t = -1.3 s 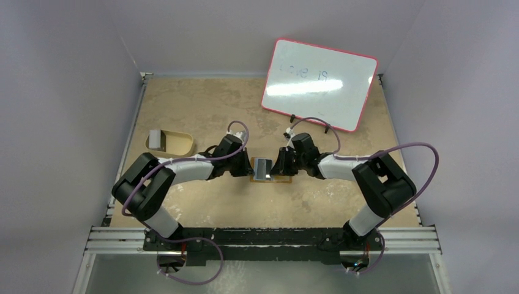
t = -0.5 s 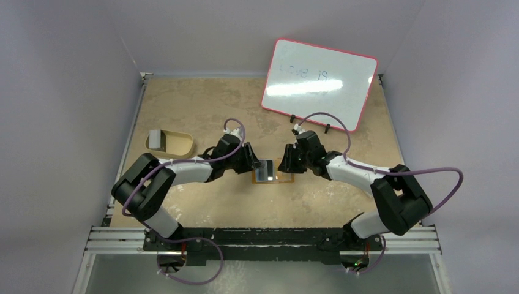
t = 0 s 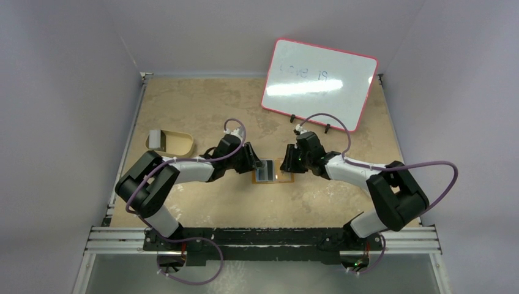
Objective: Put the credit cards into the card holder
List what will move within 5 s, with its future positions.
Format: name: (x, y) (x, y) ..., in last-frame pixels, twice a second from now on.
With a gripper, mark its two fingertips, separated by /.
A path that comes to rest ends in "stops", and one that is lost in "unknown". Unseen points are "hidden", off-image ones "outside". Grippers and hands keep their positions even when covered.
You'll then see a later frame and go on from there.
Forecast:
grey card with black stripe: (265, 171) (268, 170) (272, 169) (275, 168) (277, 168) (277, 168) (277, 168) (279, 170) (281, 173) (280, 175) (276, 176)
robot's left gripper: (257, 167)/(263, 165) (260, 166)/(266, 163) (267, 163)/(272, 160) (269, 164)/(274, 161) (276, 160)/(279, 157) (273, 163)/(277, 161) (265, 162)/(266, 161) (279, 167)/(280, 167) (281, 167)/(282, 167) (282, 167)/(282, 167) (276, 170)/(277, 170)

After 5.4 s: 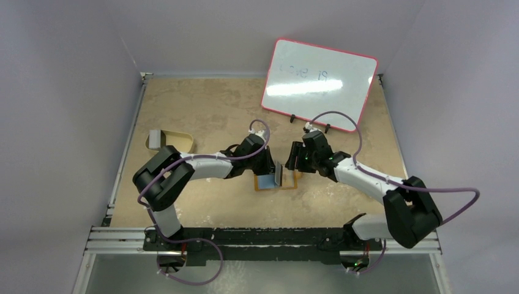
robot's left gripper: (277, 172)/(278, 172) (280, 172)/(281, 172) (281, 172)/(282, 172) (282, 171)/(283, 171) (276, 167)/(279, 167) (208, 136)/(216, 135) (159, 142)/(171, 139) (152, 141)/(164, 140) (151, 141)/(158, 141) (152, 141)/(156, 141) (154, 139)/(156, 139)
robot's right gripper: (286, 165)/(298, 167) (292, 168)/(293, 168) (284, 174)/(284, 175) (284, 173)/(284, 173) (297, 165)/(301, 166) (291, 158)/(299, 159) stops

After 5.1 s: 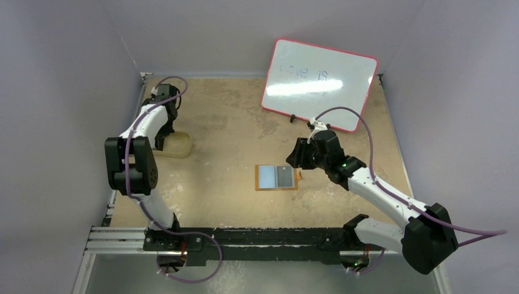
black credit card: (160, 143) (162, 141) (212, 133) (253, 148) (265, 166) (268, 173) (270, 176) (271, 176) stops
robot's left gripper: (155, 138)/(157, 138) (172, 130)/(173, 130) (217, 137)/(218, 136) (255, 160)/(255, 160) (262, 171)/(262, 171) (266, 174)/(266, 174) (266, 180)/(267, 180) (268, 180)/(268, 180) (271, 179)/(272, 179) (273, 180)/(275, 179) (267, 172)/(272, 171)
robot's right gripper: (287, 159)/(295, 159) (285, 163)/(293, 163) (288, 166)/(297, 167) (291, 169)/(300, 170) (286, 174)/(292, 175) (288, 172)/(297, 174) stops

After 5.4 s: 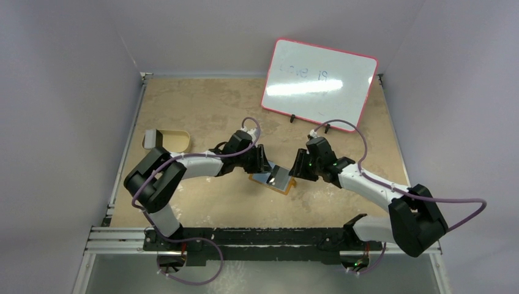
robot's left gripper: (267, 171)/(272, 170) (272, 172)/(277, 171) (278, 175)/(282, 175) (272, 171)/(278, 172) (276, 172)/(282, 173) (274, 173)/(281, 174) (271, 173)/(278, 174) (276, 175)/(282, 175) (275, 176)/(281, 176) (248, 157)/(255, 156) (238, 170)/(247, 168)

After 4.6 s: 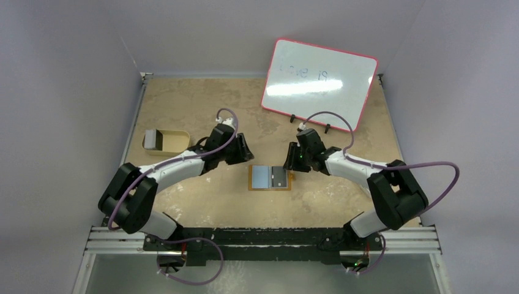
robot's left gripper: (246, 158)/(253, 157) (239, 170)/(248, 168) (245, 171)/(253, 168) (252, 171)/(259, 167) (246, 168)/(255, 165) (254, 165)/(261, 161) (269, 165)/(274, 161) (272, 167)/(276, 165) (270, 170)/(272, 169) stops
robot's right gripper: (284, 167)/(292, 168) (286, 168)/(296, 169) (291, 174)/(297, 175) (295, 179)/(295, 179) (293, 178)/(293, 178) (292, 177)/(292, 177) (290, 176)/(290, 176) (288, 178)/(290, 178) (290, 171)/(293, 171) (288, 174)/(290, 175) (282, 174)/(286, 175)

